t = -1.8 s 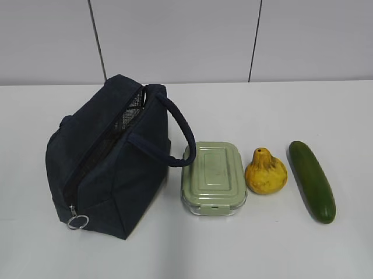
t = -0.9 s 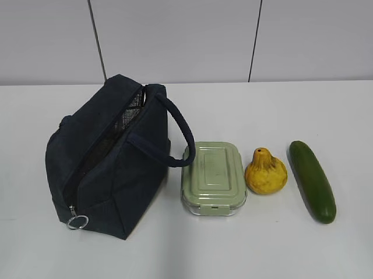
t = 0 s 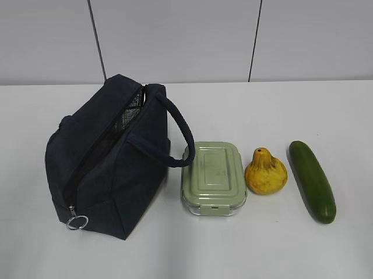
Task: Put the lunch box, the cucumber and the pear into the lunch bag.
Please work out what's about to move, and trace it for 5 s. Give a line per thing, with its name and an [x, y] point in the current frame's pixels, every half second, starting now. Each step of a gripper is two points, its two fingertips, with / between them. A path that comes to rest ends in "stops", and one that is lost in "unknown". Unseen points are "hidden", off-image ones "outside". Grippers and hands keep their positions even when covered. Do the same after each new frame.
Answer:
green cucumber: [312, 181] [312, 181] [312, 181] [312, 180] [311, 159] [309, 138] [272, 92] [179, 49] [115, 48] [124, 89] hidden
robot's left gripper: outside outside/[12, 152] [38, 122]/[52, 128] [37, 121]/[51, 128] [36, 121]/[51, 128] [49, 144]/[61, 153] [66, 160]/[68, 161] [69, 155]/[69, 155] [70, 153]/[70, 153] stops
robot's right gripper: outside [371, 130]/outside [295, 133]/[322, 131] [287, 145]/[312, 142] [286, 163]/[309, 160] [287, 134]/[306, 132] [267, 70]/[286, 71] [143, 0]/[161, 3] [82, 5]/[101, 0] [83, 35]/[106, 26] [135, 39]/[157, 30]

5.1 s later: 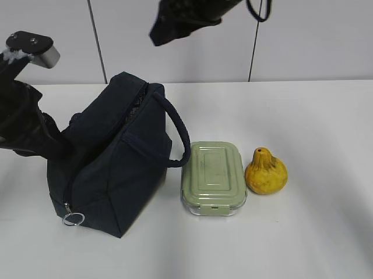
yellow pear: [266, 173] [266, 173] [266, 173] [266, 173] [266, 173] [266, 173] [265, 172] [195, 145] [126, 117] [123, 138] hidden
robot's right gripper: [158, 39]/[180, 31] [246, 87]/[268, 80] [248, 136]/[270, 130] [253, 155]/[274, 149] [254, 155]/[271, 150] [251, 155]/[268, 151] [259, 158]/[266, 156] [221, 60]/[227, 60] [112, 72]/[119, 71] [139, 127]/[146, 124] [171, 86]/[191, 80]

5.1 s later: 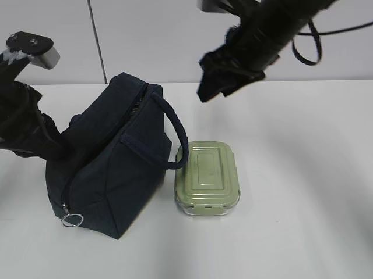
yellow pear: hidden hidden hidden hidden hidden hidden hidden hidden hidden [101, 177] [93, 178]
green-lidded lunch box: [207, 178] [207, 178] [207, 178] [207, 178] [197, 164] [164, 106] [132, 49] [129, 74] [131, 116] [133, 155] [119, 141]
robot's right gripper: [202, 96]/[220, 92] [240, 144]/[258, 152] [224, 160]/[241, 174] [218, 166]/[234, 178] [216, 171]/[226, 178] [251, 102]/[261, 109] [153, 24]/[169, 27] [139, 77]/[154, 70] [163, 125]/[173, 112] [140, 145]/[150, 132] [117, 127]/[132, 113]

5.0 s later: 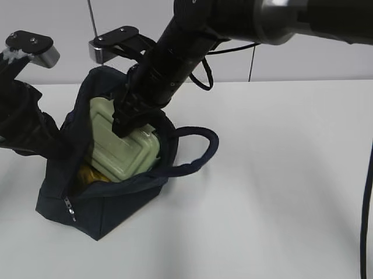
navy lunch bag: [108, 159] [108, 162] [108, 162] [108, 162] [108, 162] [134, 145] [161, 126] [179, 134] [178, 142] [185, 145] [185, 145]
yellow pear: [93, 178] [86, 184] [86, 184] [86, 184] [86, 184] hidden hidden hidden hidden [163, 173] [163, 173]
green-lidded lunch box: [119, 141] [121, 151] [121, 151] [121, 151] [121, 152] [147, 138] [175, 124] [189, 132] [194, 143] [191, 145] [191, 145]
robot's left gripper: [70, 152]/[70, 152] [71, 153]/[71, 153] [71, 153]/[71, 153] [71, 153]/[71, 153] [71, 152]/[71, 152] [72, 152]/[72, 152] [110, 131]/[110, 131] [136, 127]/[136, 127] [133, 126]/[136, 128] [125, 115]/[144, 123] [104, 86]/[124, 96]
robot's right gripper: [117, 127]/[132, 113] [111, 98]/[135, 83] [144, 118]/[170, 110] [158, 157]/[183, 150] [155, 160]/[180, 158] [175, 149]/[176, 149] [218, 100]/[219, 100] [228, 116]/[229, 116] [222, 136]/[229, 135] [190, 116]/[216, 114] [192, 84]/[220, 78]

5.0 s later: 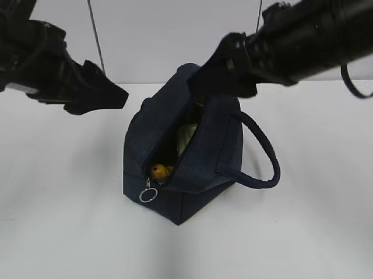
yellow pear: [163, 173] [163, 173] [163, 173] [163, 173] [163, 173] [163, 173] [163, 173] [163, 173] [162, 173] [158, 170] [155, 168]
robot's left gripper: [102, 89]/[122, 100] [85, 106]/[105, 118] [85, 106]/[105, 117] [86, 107]/[105, 118] [88, 107]/[103, 117] stops
robot's right gripper: [191, 90]/[220, 82] [181, 204]/[206, 176] [151, 215]/[164, 199] [146, 210]/[157, 195] [146, 210]/[157, 195] [153, 225]/[163, 209] [184, 202]/[196, 190] [148, 240]/[162, 221] [145, 227]/[165, 207] [139, 211]/[160, 194] [122, 218]/[143, 199]

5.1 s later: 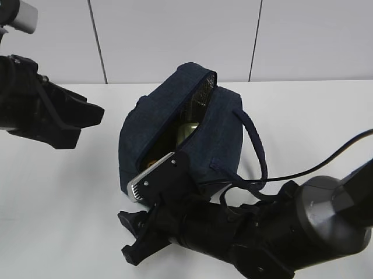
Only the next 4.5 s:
yellow pear: [154, 168] hidden hidden hidden hidden [150, 160] stops
robot's right gripper: [124, 217]/[145, 199] [137, 213]/[158, 198] [123, 202]/[145, 189] [127, 213]/[149, 200] [126, 222]/[148, 206] [114, 246]/[137, 226] [74, 260]/[99, 234] [104, 214]/[125, 196] [125, 210]/[145, 198] [117, 204]/[138, 195]

